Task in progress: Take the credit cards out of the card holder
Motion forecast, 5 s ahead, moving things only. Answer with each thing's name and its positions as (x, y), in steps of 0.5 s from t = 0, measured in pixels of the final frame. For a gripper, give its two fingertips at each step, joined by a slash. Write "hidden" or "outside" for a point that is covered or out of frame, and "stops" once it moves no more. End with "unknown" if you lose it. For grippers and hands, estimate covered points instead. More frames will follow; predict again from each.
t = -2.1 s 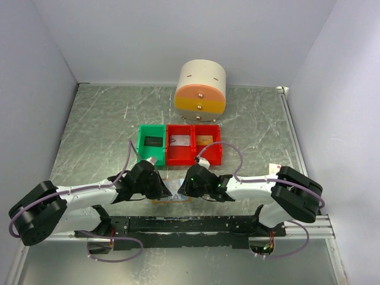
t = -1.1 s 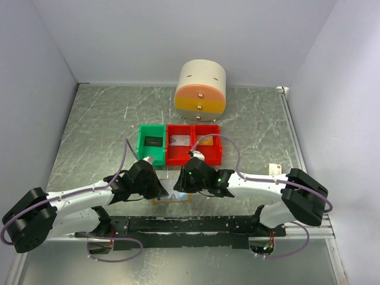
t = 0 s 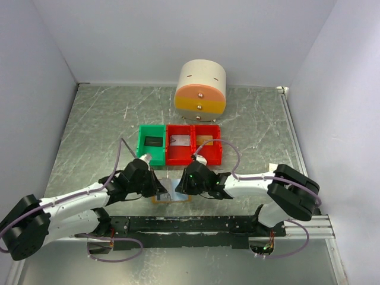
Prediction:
silver credit card: (164, 189) (151, 181) (147, 179) (159, 178) (171, 176) (180, 174) (182, 176) (182, 176) (183, 177) (186, 173) (190, 164)
robot's left gripper: (166, 191)/(166, 191) (152, 184)/(152, 184) (148, 183)/(148, 183) (158, 181)/(158, 181) (170, 179)/(170, 179) (178, 178)/(178, 178) (179, 181)/(179, 181) (179, 181)/(179, 181) (179, 182)/(179, 182) (167, 175)/(178, 175) (129, 157)/(145, 152)
robot's right gripper: (176, 190)/(181, 190) (170, 187)/(175, 187) (170, 188)/(174, 188) (182, 180)/(194, 181) (197, 169)/(212, 170) (187, 174)/(195, 172) (185, 175)/(186, 174) (184, 178)/(184, 177) (182, 178)/(182, 178) (186, 174)/(186, 174) (191, 172)/(192, 172)

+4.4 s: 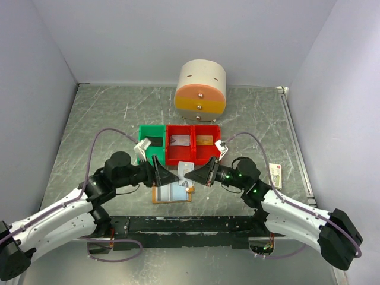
silver credit card: (186, 174) (189, 165) (190, 155) (178, 142) hidden hidden hidden hidden hidden (178, 140) (178, 140)
robot's left gripper: (170, 178)/(178, 178) (137, 161)/(153, 157) (113, 149)/(130, 144) (109, 150)/(126, 146) (108, 151)/(126, 146) (108, 152)/(126, 147) (108, 151)/(126, 147) (108, 151)/(126, 147) (108, 151)/(126, 147) (111, 154)/(128, 149) (113, 155)/(130, 150)
robot's right gripper: (185, 175)/(185, 175) (190, 174)/(191, 174) (192, 157)/(192, 156) (186, 150)/(187, 149) (180, 144)/(181, 143) (182, 139)/(182, 138) (178, 136)/(178, 136) (179, 143)/(180, 135) (177, 140)/(182, 129) (174, 146)/(188, 140) (165, 181)/(175, 180)

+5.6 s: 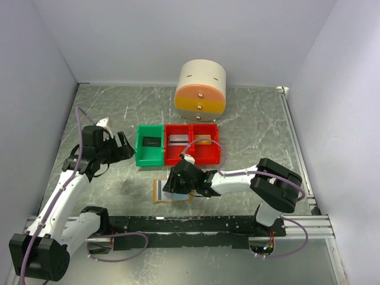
robot's left gripper: (118, 155)/(134, 151) (148, 172)/(157, 171) (157, 192)/(162, 192) (160, 193)/(161, 193) (160, 193)/(161, 193) (160, 193)/(161, 193) (160, 193)/(161, 193) (160, 193)/(160, 193) (160, 193)/(160, 193) (158, 193)/(159, 193) (154, 190)/(157, 190)
robot's right gripper: (164, 189)/(170, 190) (167, 190)/(172, 191) (167, 189)/(172, 191) (170, 189)/(175, 191) (170, 190)/(173, 191) (172, 193)/(175, 194) (174, 194)/(176, 194) (173, 194)/(174, 195) (177, 194)/(178, 194) (174, 192)/(175, 193) (174, 193)/(175, 193)

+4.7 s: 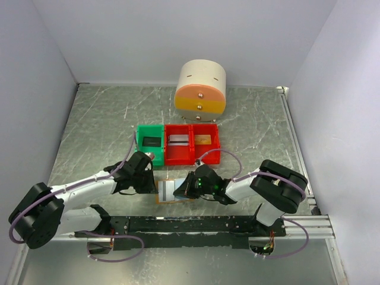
silver credit card: (168, 191) (170, 192) (171, 192) (171, 192) (172, 192) (174, 192) (176, 192) (182, 188) (194, 177) hidden hidden
robot's left gripper: (156, 192)/(157, 192) (155, 188)/(162, 187) (164, 196)/(166, 196) (163, 196)/(164, 196) (163, 196)/(164, 196) (163, 196)/(164, 196) (169, 189)/(173, 189) (170, 196)/(172, 196) (165, 193)/(169, 193) (149, 160)/(165, 160) (112, 150)/(132, 146)
robot's right gripper: (174, 193)/(175, 193) (176, 194)/(176, 194) (177, 193)/(178, 193) (174, 192)/(176, 192) (172, 190)/(174, 190) (174, 190)/(175, 190) (177, 192)/(177, 192) (178, 193)/(178, 193) (194, 177)/(195, 177) (187, 180)/(188, 179) (189, 150)/(189, 150)

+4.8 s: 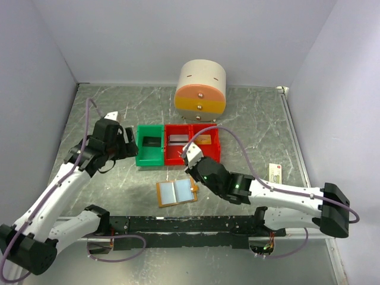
robot's left gripper: (119, 152)/(137, 149) (108, 154)/(129, 150) (106, 152)/(127, 148) (103, 151)/(124, 146) (101, 150)/(122, 145) (101, 150)/(122, 145) (107, 151)/(127, 147) (142, 173)/(155, 171) (157, 189)/(168, 188) (158, 197)/(165, 197) (165, 196)/(165, 196)
robot's right gripper: (188, 161)/(188, 161) (180, 139)/(181, 138) (180, 139)/(180, 138) (179, 137)/(180, 135) (181, 141)/(181, 138) (181, 143)/(183, 134) (180, 142)/(190, 135) (187, 192)/(195, 192) (186, 191)/(193, 192) (182, 192)/(189, 193) (182, 194)/(183, 194)

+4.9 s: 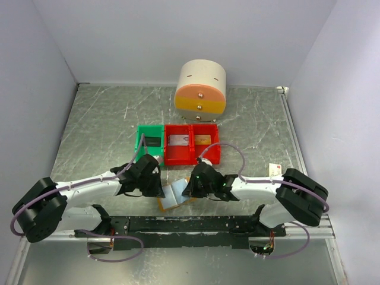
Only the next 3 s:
orange card holder: (176, 194) (173, 195) (174, 196) (169, 195) stops
robot's left gripper: (164, 196)/(164, 196) (163, 195)/(163, 195) (158, 191)/(160, 191) (163, 196)/(164, 196) (160, 191)/(163, 191) (132, 161)/(151, 159) (106, 145)/(129, 141)
robot's right gripper: (183, 194)/(184, 194) (180, 195)/(183, 195) (187, 190)/(195, 191) (182, 198)/(183, 198) (178, 192)/(188, 192) (203, 148)/(223, 149) (202, 135)/(226, 132)

